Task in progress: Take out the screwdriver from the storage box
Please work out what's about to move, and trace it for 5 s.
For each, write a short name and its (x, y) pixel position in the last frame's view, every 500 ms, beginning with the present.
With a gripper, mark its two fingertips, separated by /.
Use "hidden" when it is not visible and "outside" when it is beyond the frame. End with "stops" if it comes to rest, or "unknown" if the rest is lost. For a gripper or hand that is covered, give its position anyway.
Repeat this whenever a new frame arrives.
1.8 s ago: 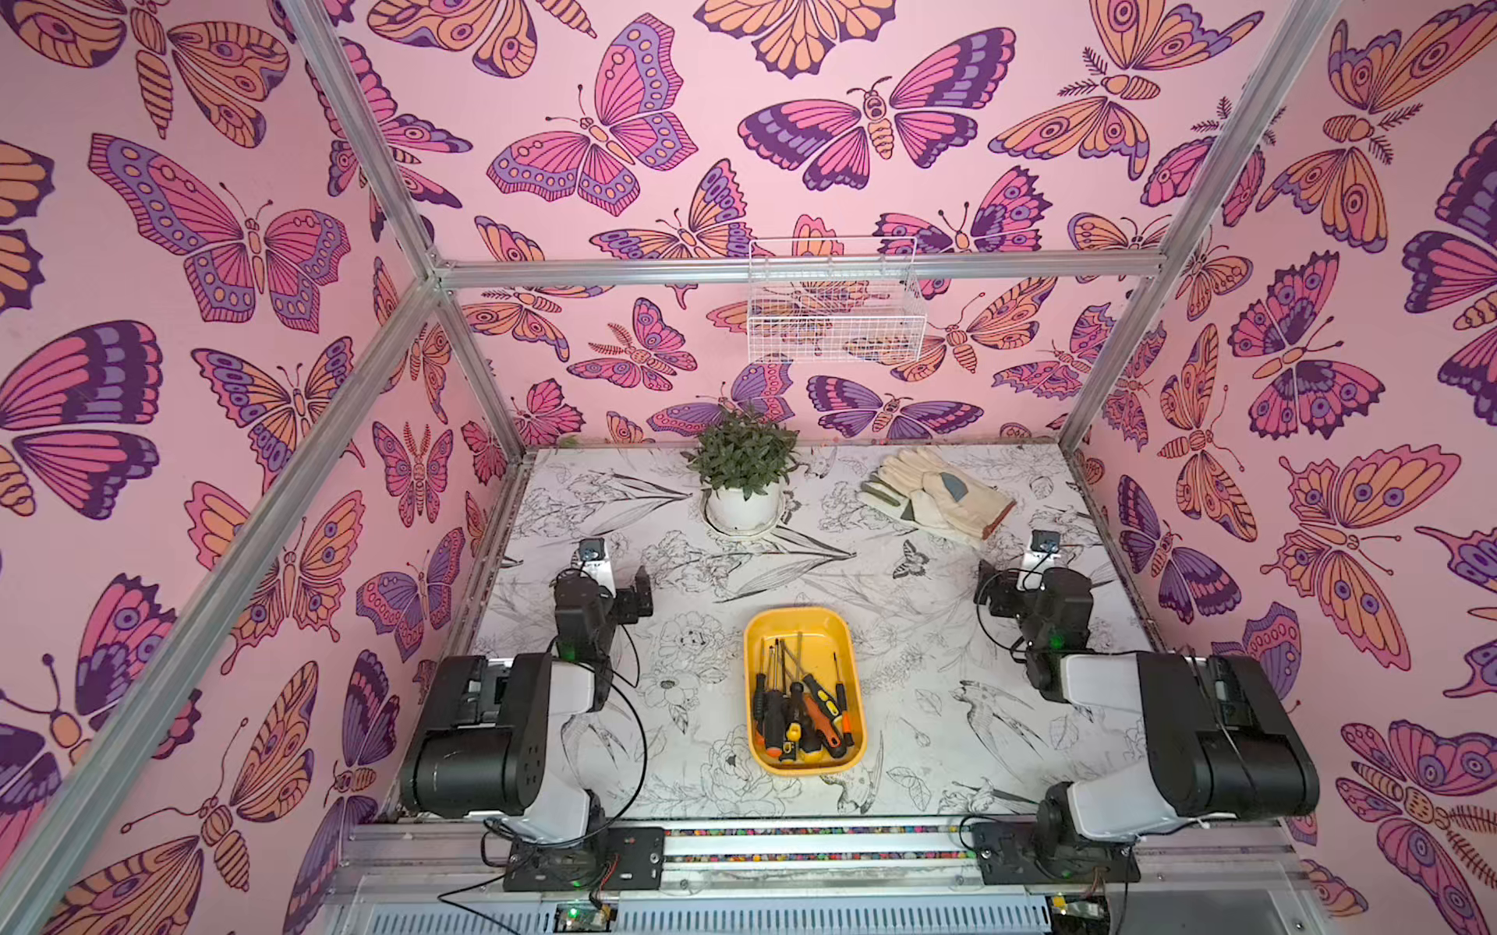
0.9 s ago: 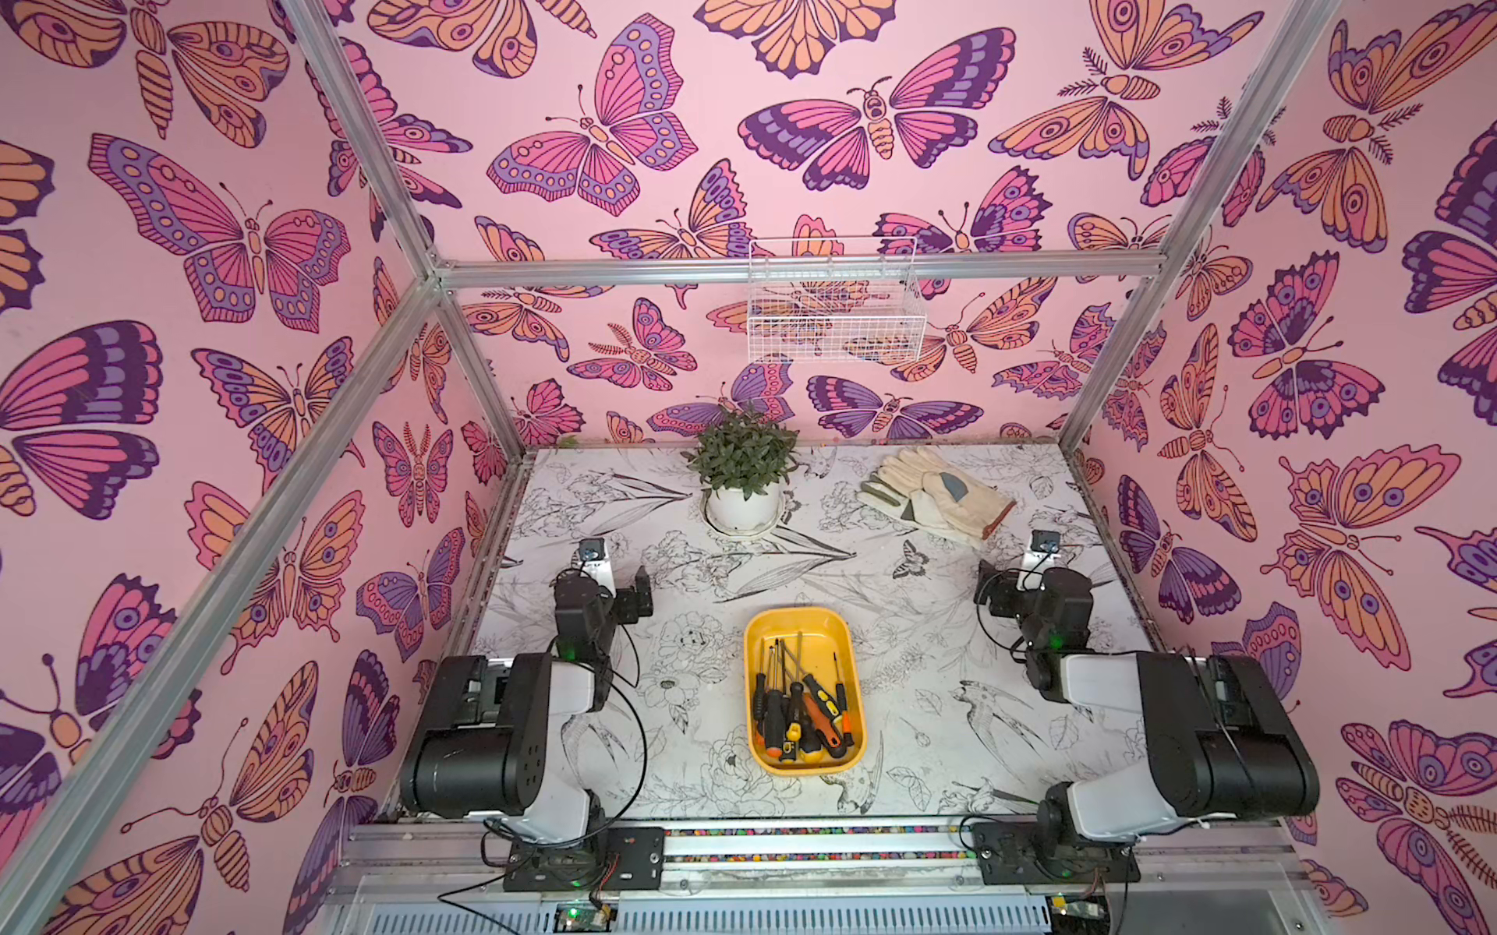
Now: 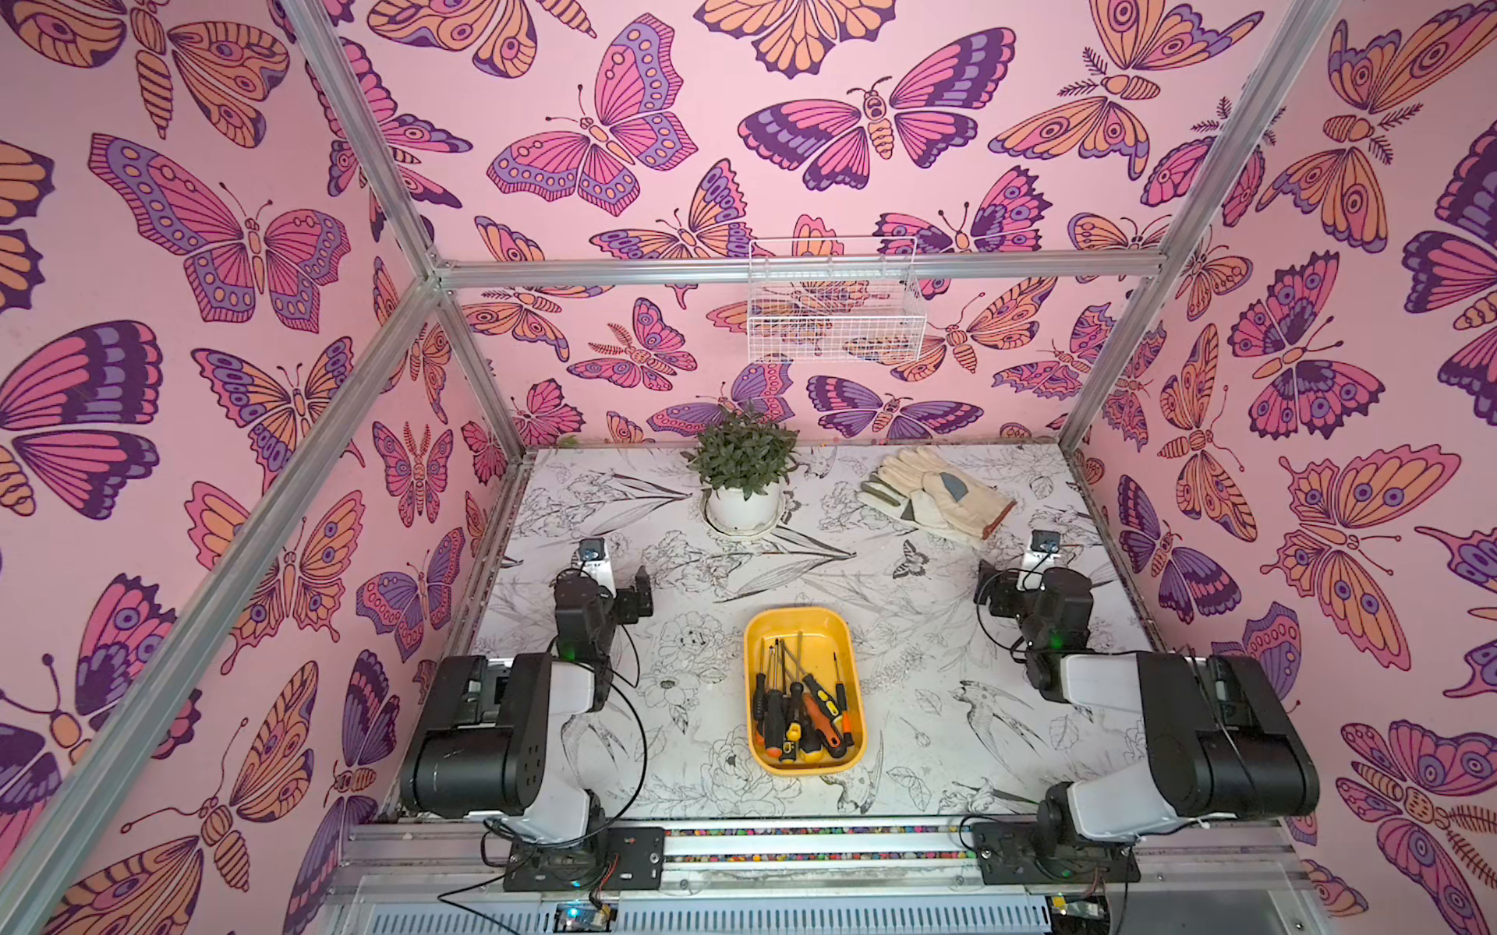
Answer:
yellow storage box: (802, 690) (802, 690) (802, 690) (802, 690) (802, 690) (802, 690) (802, 690) (801, 689) (800, 680) (804, 644) (828, 631)
black screwdriver with yellow cap: (793, 708) (793, 708) (793, 708) (793, 708) (793, 708) (793, 708) (793, 708) (792, 706) (793, 694) (797, 661) (821, 650)
black screwdriver with yellow markings: (812, 685) (812, 685) (812, 685) (812, 685) (812, 685) (812, 685) (812, 685) (811, 684) (809, 675) (811, 640) (837, 631)
orange and black screwdriver: (814, 708) (814, 708) (814, 708) (814, 708) (814, 708) (814, 708) (814, 708) (813, 707) (812, 696) (815, 661) (838, 652)
robot's left gripper: (587, 573)/(643, 570) (587, 573)/(643, 570) (580, 561)/(638, 558) (594, 534)/(660, 525) (689, 617)/(749, 614) (719, 632)/(765, 629) (723, 638)/(762, 636) (727, 642)/(754, 640) (740, 639)/(745, 639) (739, 600)/(744, 600) (762, 581)/(768, 581)
robot's right gripper: (981, 564)/(1037, 569) (981, 564)/(1037, 569) (985, 564)/(1041, 570) (1006, 533)/(1067, 545) (925, 612)/(983, 604) (887, 638)/(945, 621) (888, 633)/(947, 616) (888, 635)/(944, 618) (889, 638)/(944, 621) (876, 639)/(929, 618) (834, 651)/(878, 631)

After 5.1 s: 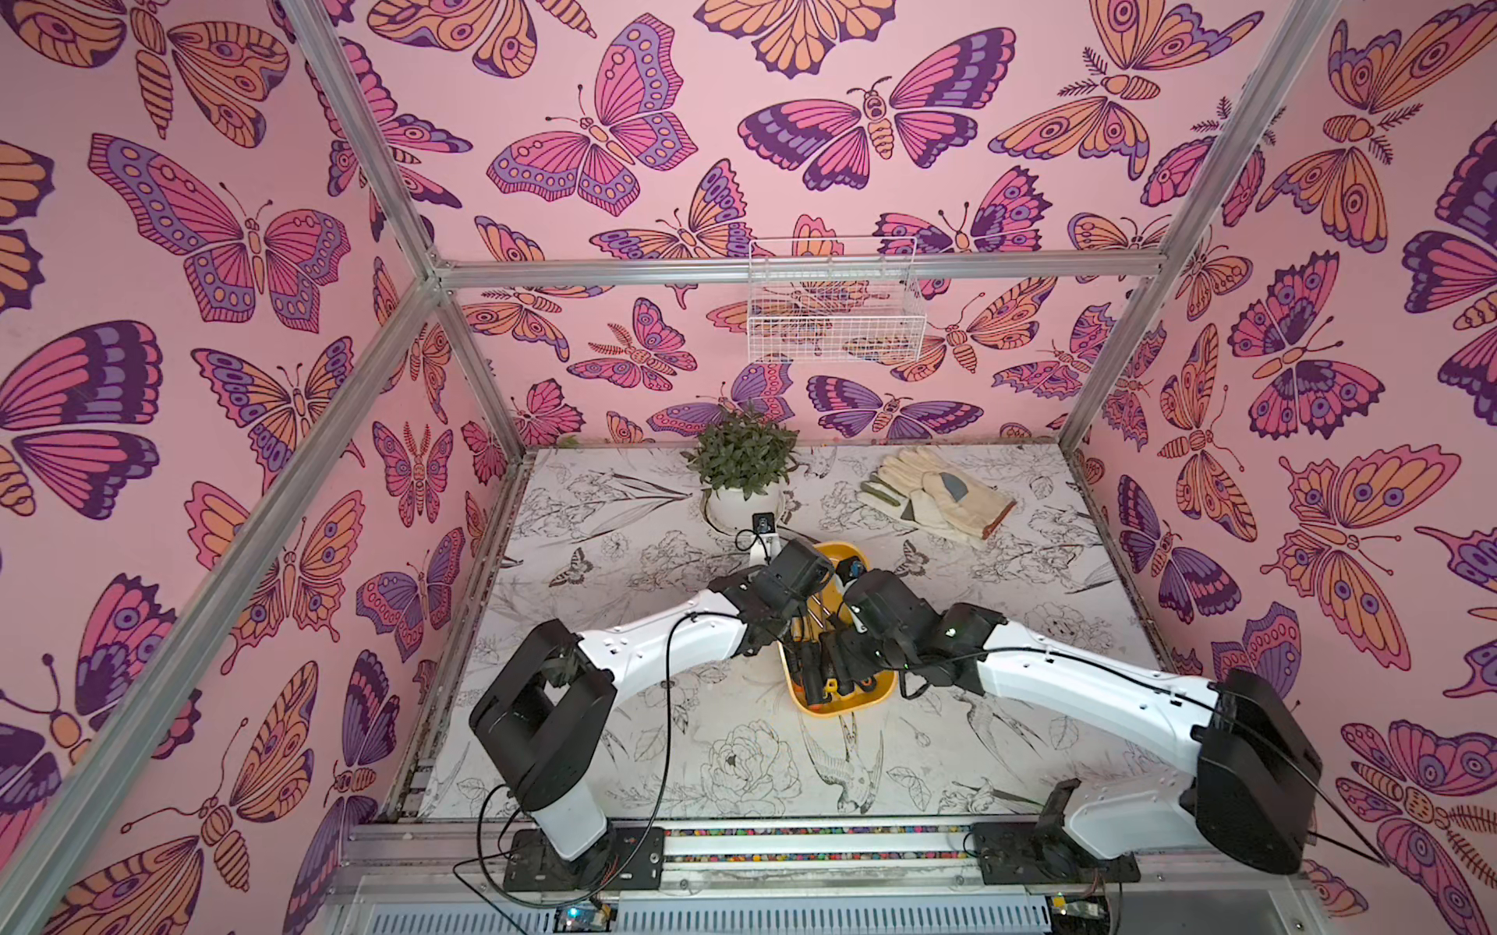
black screwdriver with yellow cap: (826, 647) (823, 645) (823, 645) (823, 644) (836, 642) (872, 643) (900, 652) (914, 660) stops
robot's right gripper: (827, 649)/(869, 631) (818, 649)/(848, 638) (817, 656)/(839, 649) (815, 652)/(829, 648) (819, 652)/(828, 649) (842, 638)/(852, 634) (900, 644)/(911, 642) (910, 658)/(921, 658) stops

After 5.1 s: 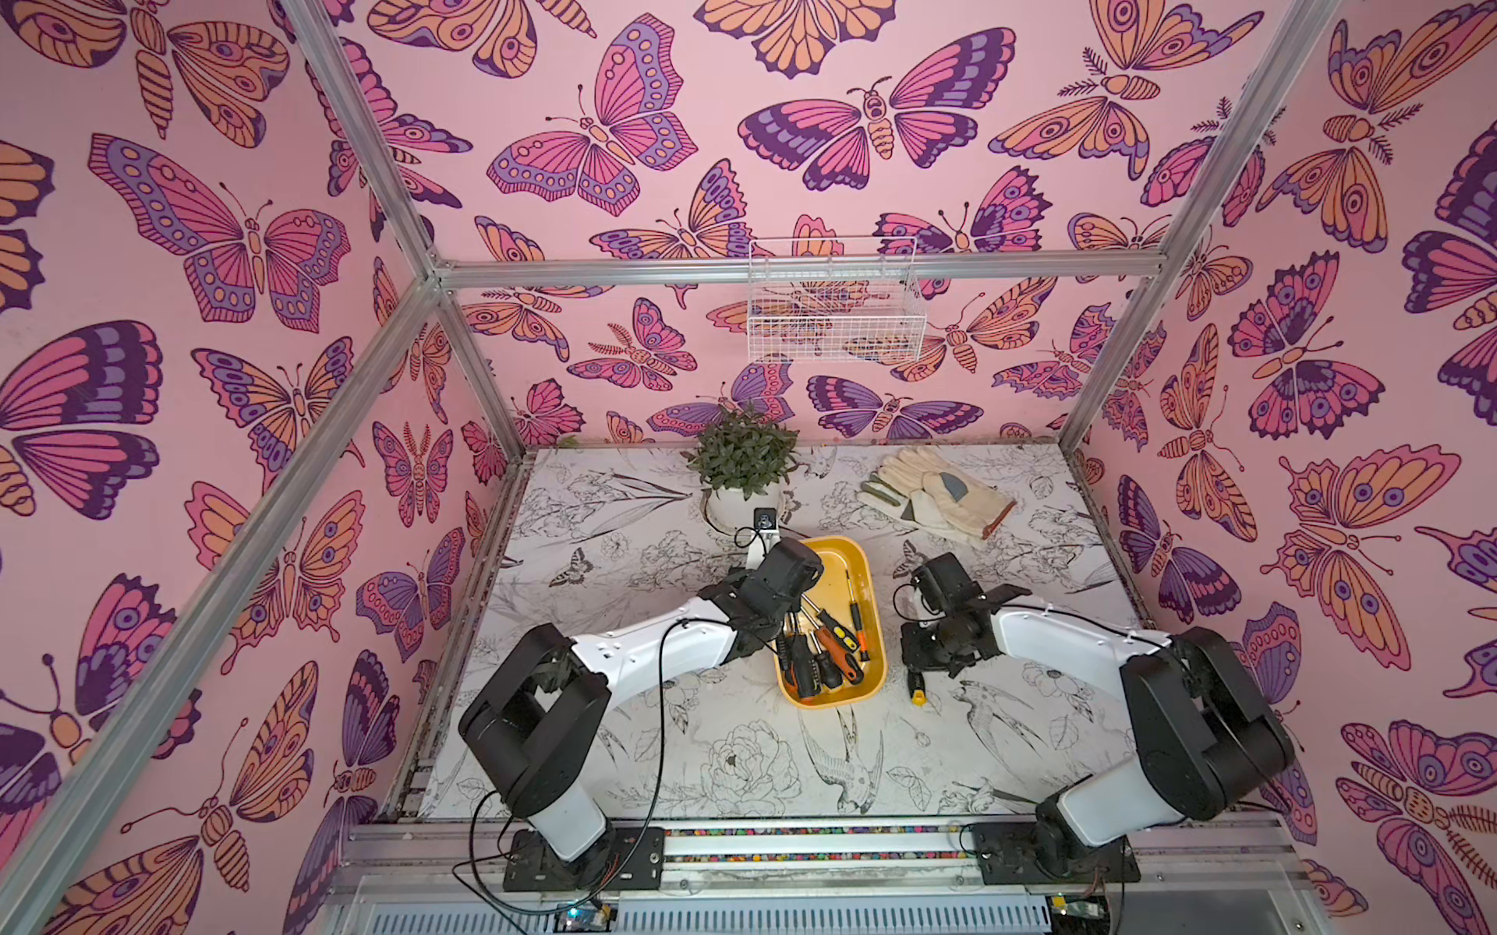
black screwdriver with yellow markings: (835, 626) (835, 626) (835, 626) (835, 626) (835, 626) (833, 624) (831, 621) (828, 616) (831, 614) (837, 609) (867, 615)
robot's right gripper: (903, 660)/(919, 660) (899, 655)/(923, 655) (896, 636)/(920, 635) (849, 649)/(873, 641) (825, 636)/(846, 627) (823, 623)/(842, 617) (816, 619)/(835, 612) (815, 615)/(828, 610) (817, 608)/(826, 605) (826, 615)/(835, 612) (849, 615)/(858, 612)

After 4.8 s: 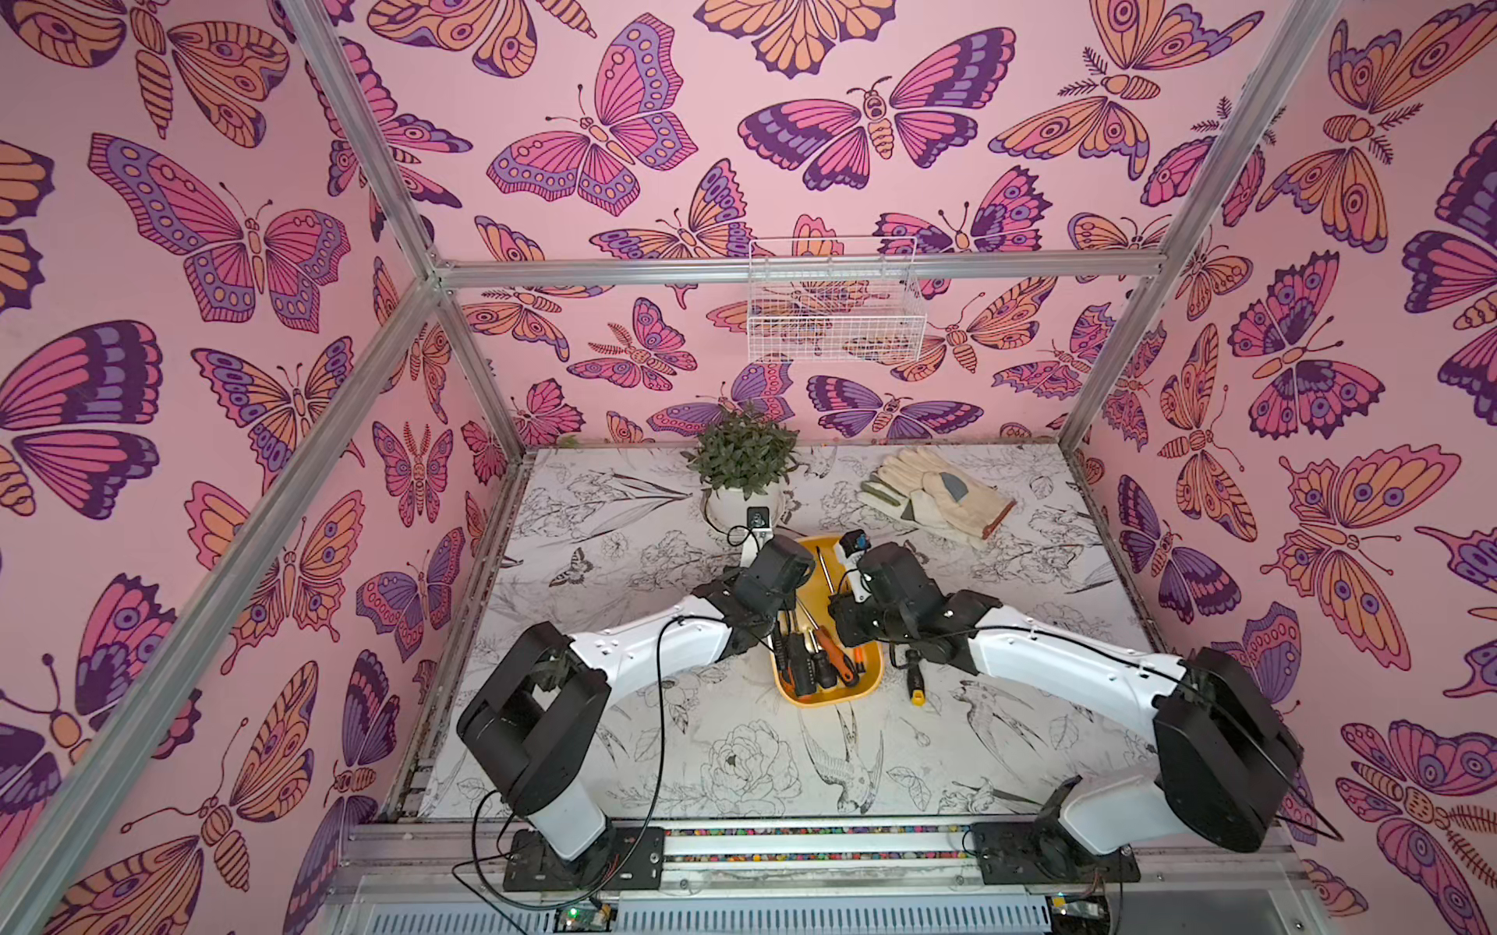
black screwdriver with yellow markings: (840, 603) (907, 634) (943, 652) (936, 661) stops
robot's right gripper: (830, 610)/(839, 607) (909, 620)/(919, 619) (933, 656)/(944, 657) (929, 667)/(939, 668) (923, 663)/(933, 664) (922, 662)/(932, 663) (918, 661)/(936, 663) (915, 655)/(940, 658) stops

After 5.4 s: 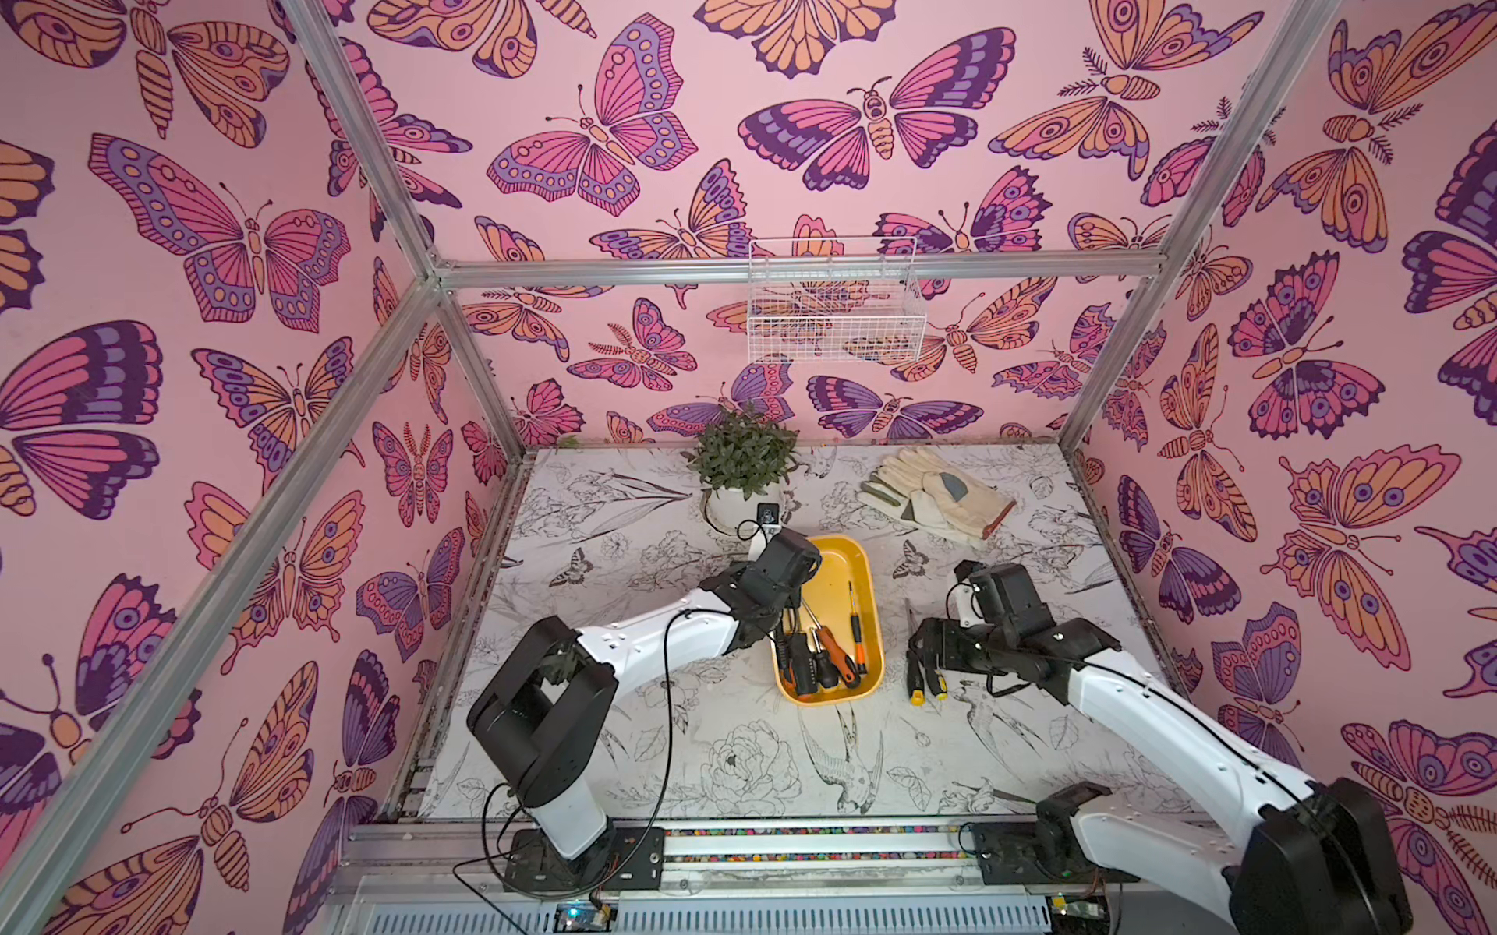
orange and black screwdriver: (828, 643) (828, 644) (828, 645) (828, 644) (828, 642) (839, 640) (892, 636) (946, 632) (959, 643) stops
robot's right gripper: (909, 644)/(952, 649) (843, 643)/(880, 638) (824, 642)/(852, 636) (818, 641)/(840, 635) (815, 638)/(834, 633) (817, 636)/(830, 633) (832, 633)/(844, 630) (922, 610)/(935, 610) (949, 644)/(962, 645) stops

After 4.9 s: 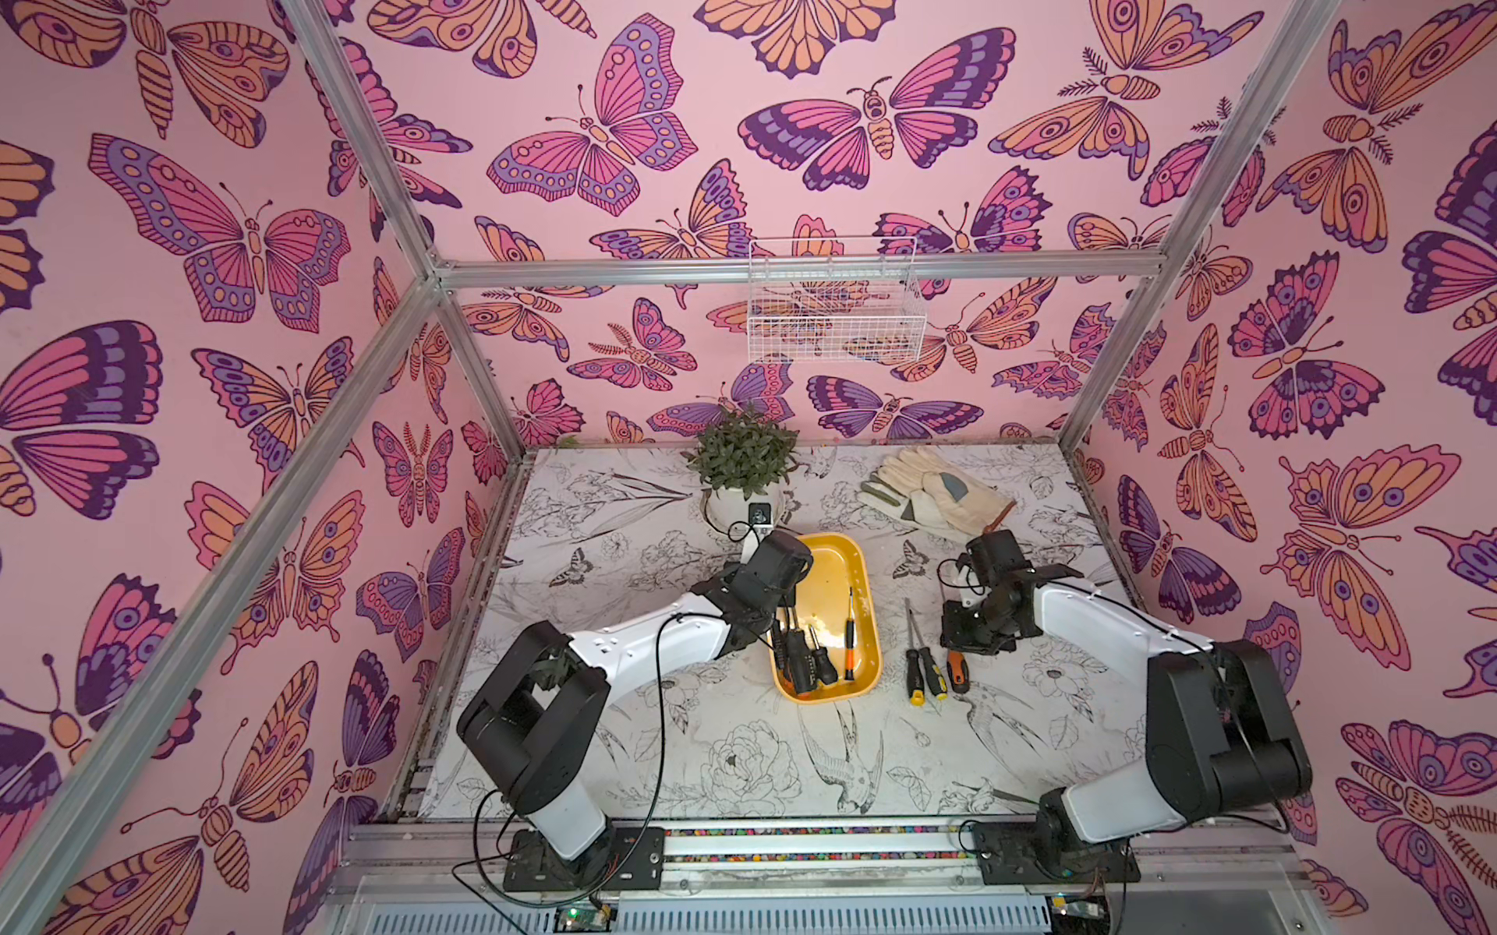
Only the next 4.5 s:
robot's right gripper: (942, 642)/(955, 644) (940, 647)/(952, 648) (937, 648)/(950, 650) (937, 648)/(950, 650) (935, 648)/(952, 650) (933, 645)/(952, 648) (934, 636)/(953, 639) (931, 618)/(951, 620) (859, 625)/(879, 623) (824, 639)/(844, 635)

